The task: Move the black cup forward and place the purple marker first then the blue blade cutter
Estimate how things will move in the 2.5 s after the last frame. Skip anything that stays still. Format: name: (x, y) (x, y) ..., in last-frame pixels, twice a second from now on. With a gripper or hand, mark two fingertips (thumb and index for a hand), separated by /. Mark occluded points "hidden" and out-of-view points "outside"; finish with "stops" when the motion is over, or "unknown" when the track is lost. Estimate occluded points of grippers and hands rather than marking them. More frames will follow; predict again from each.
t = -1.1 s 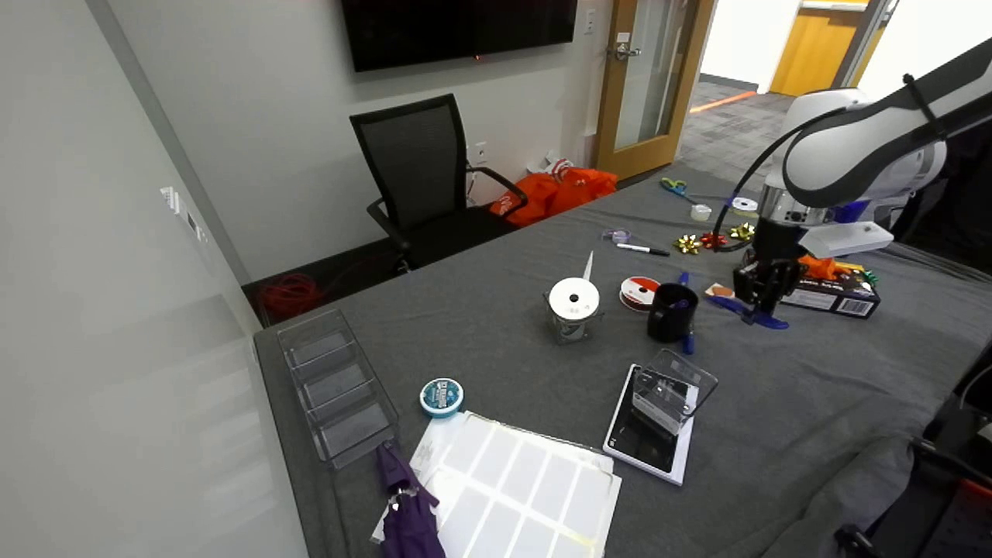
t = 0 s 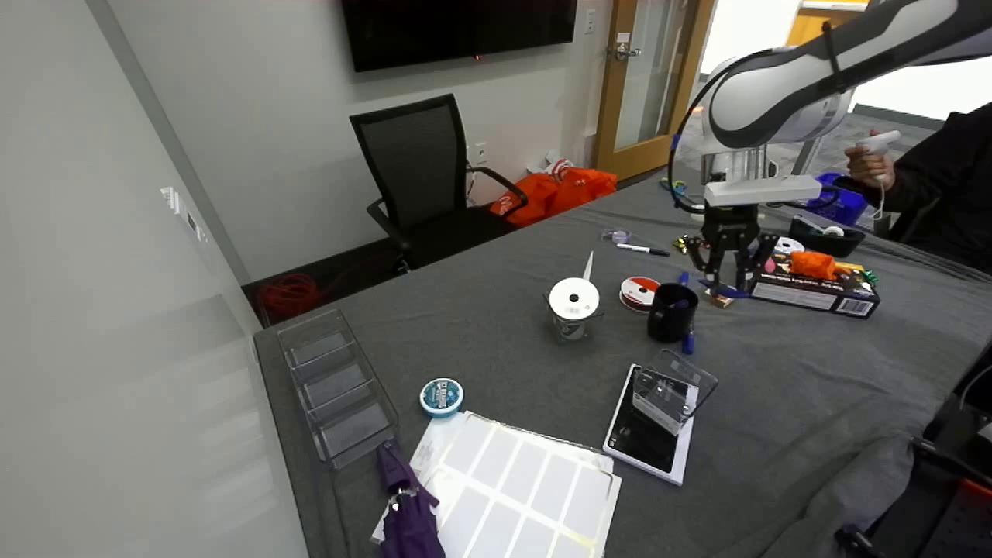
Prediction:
blue blade cutter: (724, 290) (709, 293) (695, 296) (681, 301) (674, 306) (673, 307)
human hand: (871, 136)/(848, 152) (866, 143)/(844, 157) (861, 149)/(841, 162) (863, 150)/(844, 163) (914, 128)/(903, 140) (968, 105)/(962, 118)
gripper: (738, 293)/(717, 294) (713, 305)/(693, 306) (704, 306)/(685, 308) (701, 301)/(678, 303) (714, 287)/(668, 293) (735, 263)/(695, 274)

